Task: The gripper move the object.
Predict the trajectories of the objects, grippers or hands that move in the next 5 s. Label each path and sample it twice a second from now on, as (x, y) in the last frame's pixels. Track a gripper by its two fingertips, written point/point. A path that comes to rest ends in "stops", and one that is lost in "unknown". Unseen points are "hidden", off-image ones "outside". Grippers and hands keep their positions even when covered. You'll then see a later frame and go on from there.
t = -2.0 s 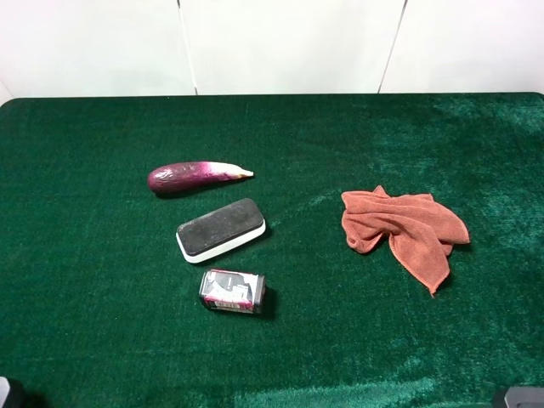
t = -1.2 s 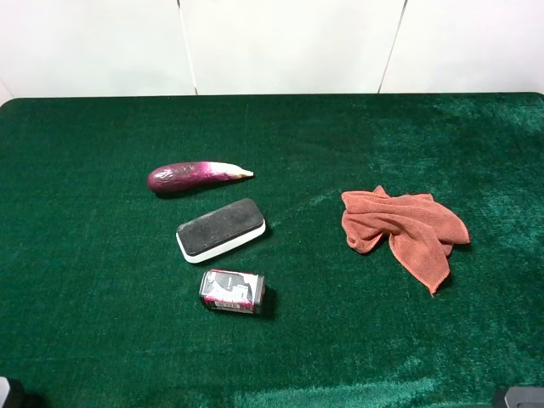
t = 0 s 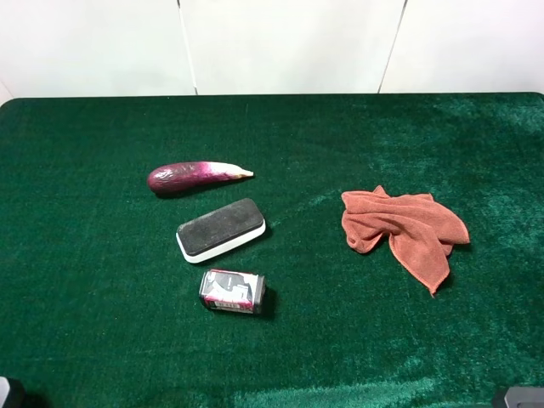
black robot gripper: outside outside (455, 237)/(489, 157) (354, 237)/(368, 157) (292, 211)/(299, 149) (258, 221)/(257, 167) (237, 239)/(234, 186) (230, 247)/(225, 197) (228, 252)/(221, 204) (230, 253)/(222, 210) (230, 252)/(221, 217)

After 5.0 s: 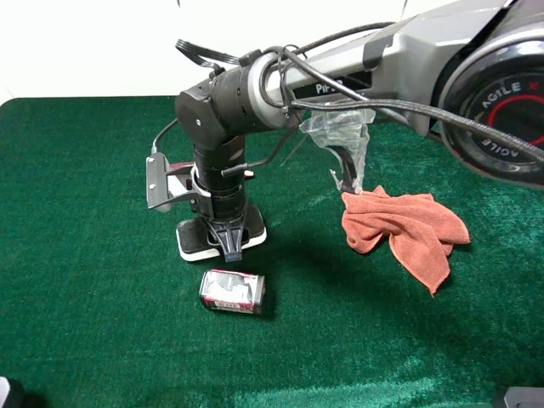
black and white board eraser: (221, 233) (222, 224) (227, 179) (332, 108) (401, 119) (470, 130) (475, 148) (475, 146) (475, 148) (470, 158) (469, 161)
black robot gripper: (230, 252)/(221, 217) (230, 245)/(222, 208) (235, 201)/(228, 165) (332, 129)/(336, 97) (395, 138)/(407, 109) (457, 147)/(477, 122) (461, 167)/(483, 140) (459, 165)/(483, 139) (459, 166)/(483, 139) (455, 167)/(486, 137) (462, 149)/(494, 121)

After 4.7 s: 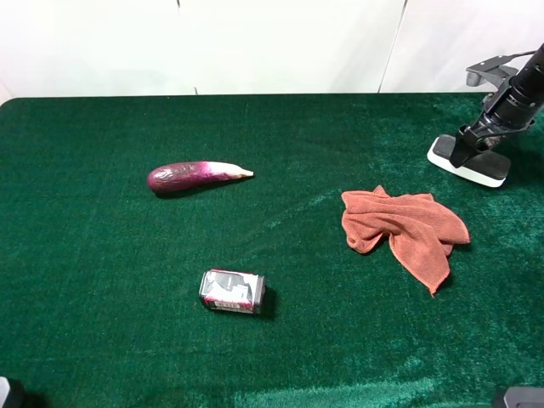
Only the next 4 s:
black robot gripper: (454, 167)/(487, 136) (469, 136)/(499, 109) (464, 105)/(495, 78) (491, 134)/(526, 91) (516, 173)/(540, 120) (540, 218)/(542, 157) outside outside outside

